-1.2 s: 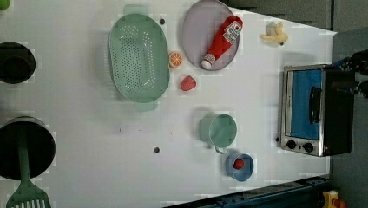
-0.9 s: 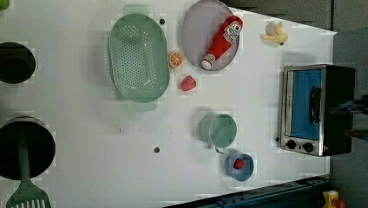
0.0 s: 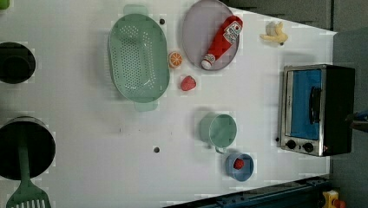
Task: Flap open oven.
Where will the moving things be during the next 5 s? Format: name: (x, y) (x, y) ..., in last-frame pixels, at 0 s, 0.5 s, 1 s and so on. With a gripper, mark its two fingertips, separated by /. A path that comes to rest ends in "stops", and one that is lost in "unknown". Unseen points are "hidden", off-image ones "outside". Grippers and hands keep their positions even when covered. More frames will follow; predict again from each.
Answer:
blue toaster oven door: (306, 105) (306, 105) (306, 105) (306, 105) (306, 105) (306, 105) (305, 105) (304, 105) (296, 104) (283, 103) (272, 103)
black robot gripper: (345, 119)/(350, 124) (335, 120)/(337, 125) (332, 113)/(334, 116) (332, 111)/(333, 114) (327, 110)/(327, 113) (319, 110)/(319, 113) (315, 108)/(315, 111) (311, 106)/(312, 109) (295, 102)/(295, 106) (274, 102)/(274, 105) (258, 104)/(258, 108)

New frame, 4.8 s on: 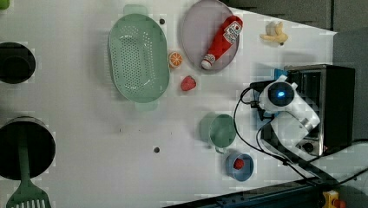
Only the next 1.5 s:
black robot gripper: (259, 103)/(259, 107) (256, 105)/(256, 108) (257, 100)/(257, 104) (262, 86)/(262, 90)

